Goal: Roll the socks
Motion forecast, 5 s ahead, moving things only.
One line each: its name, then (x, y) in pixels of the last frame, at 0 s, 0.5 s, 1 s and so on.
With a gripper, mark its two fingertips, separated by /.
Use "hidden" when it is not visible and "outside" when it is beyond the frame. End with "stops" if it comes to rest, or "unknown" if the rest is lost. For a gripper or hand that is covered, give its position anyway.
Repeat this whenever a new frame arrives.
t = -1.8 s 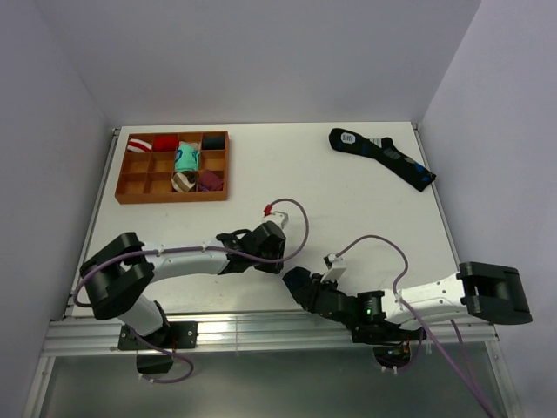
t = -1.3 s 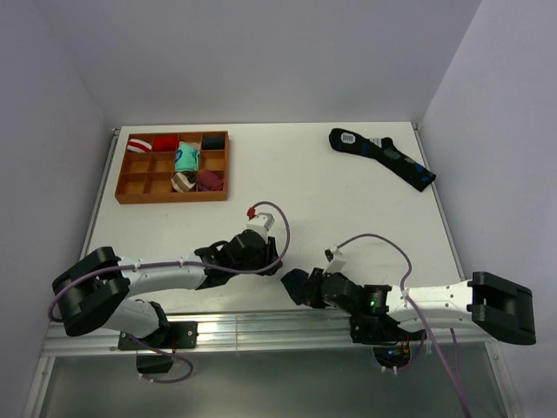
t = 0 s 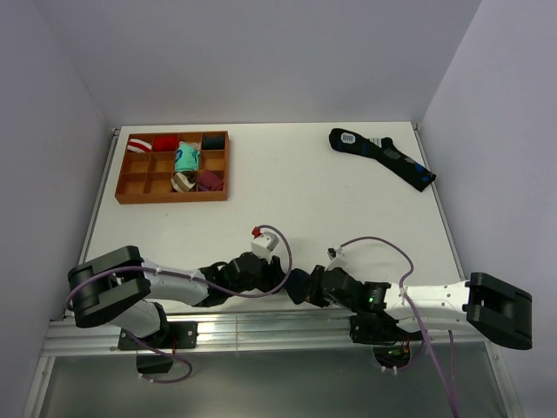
robot's left gripper: (279, 274)/(289, 278) (285, 270)/(294, 275) (293, 272)/(293, 272) (289, 271)/(289, 271) (283, 272)/(283, 272) (282, 272)/(282, 272) (281, 273)/(281, 273) (280, 273)/(280, 273) (285, 273)/(286, 273) stops
robot's right gripper: (293, 292)/(295, 293) (294, 292)/(296, 293) (291, 289)/(300, 292) (301, 282)/(311, 285) (300, 282)/(310, 281) (289, 284)/(300, 281) (288, 280)/(300, 277) (286, 278)/(297, 276) (286, 290)/(296, 285) (289, 292)/(299, 289) (290, 293)/(301, 290)

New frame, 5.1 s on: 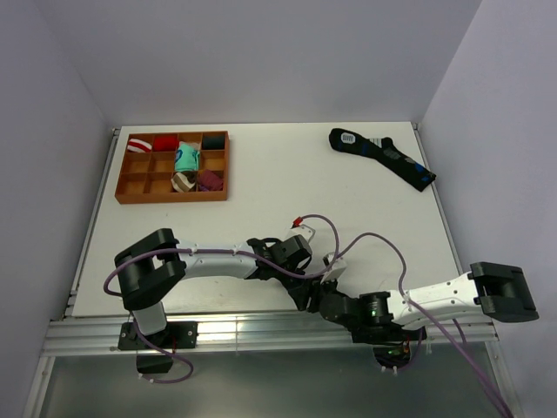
robot's left gripper: (287, 272)/(287, 272) (287, 272)/(287, 272) (287, 272)/(287, 272) (287, 272)/(287, 272) (287, 272)/(287, 272) (279, 266)/(289, 270) (273, 267)/(285, 269) (276, 270)/(287, 271) (281, 276)/(291, 277) (285, 277)/(295, 278) (293, 276)/(302, 278)
robot's right gripper: (289, 290)/(301, 287) (291, 284)/(303, 280) (289, 281)/(300, 278) (288, 287)/(297, 285) (294, 290)/(296, 290) (297, 291)/(298, 292) (296, 291)/(297, 291) (299, 292)/(299, 293) stops

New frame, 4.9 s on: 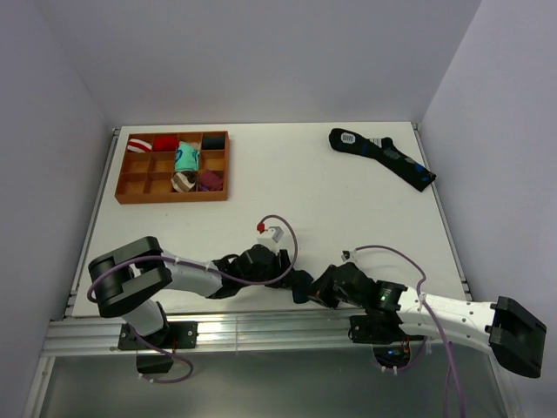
dark navy sock bundle: (301, 286) (302, 286) (303, 286) (291, 280) (285, 280) (281, 280) (280, 282) (279, 284) (280, 284) stops
robot's left gripper: (290, 277)/(300, 278) (299, 277)/(305, 278) (302, 275)/(304, 275) (285, 269)/(287, 269) (275, 269)/(277, 269) (275, 269)/(277, 270) (274, 269)/(276, 269) (273, 269)/(275, 269) (278, 268)/(279, 269) stops
robot's right gripper: (302, 293)/(302, 294) (303, 294)/(303, 294) (302, 290)/(308, 294) (308, 283)/(315, 286) (289, 280)/(297, 280) (279, 288)/(290, 286) (276, 285)/(287, 284) (275, 290)/(286, 288) (275, 294)/(286, 290) (272, 289)/(283, 285) (276, 287)/(289, 282)

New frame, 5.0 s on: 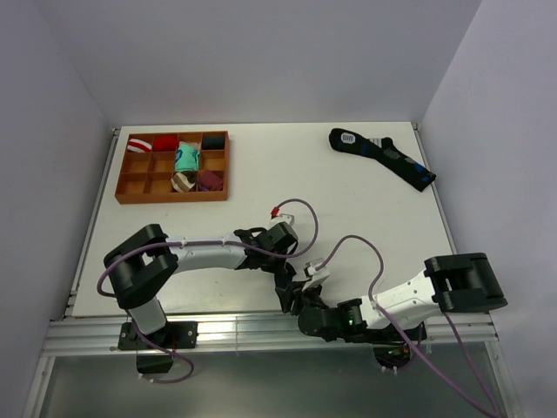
robot's left gripper: (281, 269)/(283, 269) (281, 269)/(283, 269) (281, 269)/(283, 269) (282, 269)/(284, 269) (275, 268)/(285, 269) (267, 269)/(279, 270) (260, 269)/(277, 270) (259, 270)/(275, 270) (258, 270)/(273, 269) (268, 270)/(280, 269) (273, 269)/(282, 269)
robot's right gripper: (276, 287)/(289, 282) (273, 286)/(286, 281) (273, 285)/(287, 282) (278, 284)/(284, 283) (278, 284)/(282, 284) (276, 286)/(279, 287) (274, 287)/(277, 287) stops

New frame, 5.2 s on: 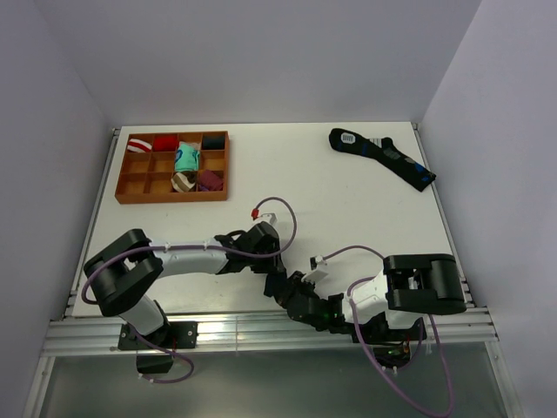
dark navy sock bundle: (274, 280) (274, 280) (272, 281) (272, 281) (271, 281) (270, 281) (268, 281) (257, 268) (222, 217) (178, 177) (162, 175)
robot's left gripper: (274, 269)/(283, 269) (265, 271)/(281, 271) (259, 272)/(274, 273) (265, 273)/(279, 274) (265, 274)/(276, 276) (271, 275)/(271, 275) (270, 275)/(270, 275) (257, 267)/(257, 267) (228, 204)/(228, 204) (165, 161)/(165, 161) (158, 170)/(158, 170)
robot's right gripper: (273, 287)/(275, 288) (273, 287)/(274, 288) (271, 288)/(273, 288) (271, 288)/(273, 288) (270, 288)/(272, 288) (269, 288)/(272, 289) (290, 290)/(303, 293) (304, 275)/(317, 277) (303, 260)/(316, 261) (297, 253)/(309, 252) (293, 253)/(304, 253)

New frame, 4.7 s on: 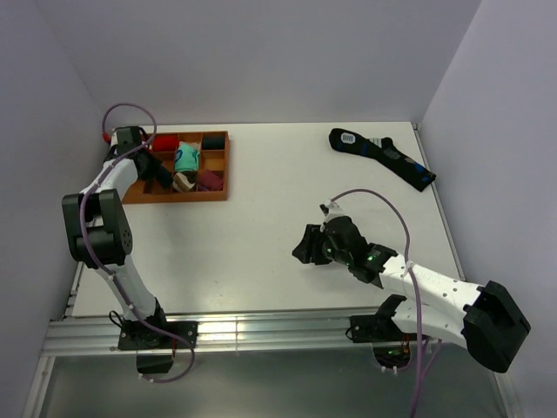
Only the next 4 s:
robot's left gripper: (159, 171)/(159, 171) (158, 172)/(158, 172) (157, 174)/(157, 174) (155, 186)/(155, 186) (154, 188)/(157, 186) (151, 190)/(158, 182) (144, 180)/(153, 169) (166, 164)/(179, 155) (207, 214)/(221, 212)
robot's right gripper: (293, 252)/(305, 252) (292, 253)/(304, 252) (292, 254)/(303, 253) (292, 254)/(303, 253) (292, 254)/(303, 254) (292, 255)/(303, 254) (292, 254)/(303, 253) (293, 249)/(307, 247) (301, 240)/(318, 239)

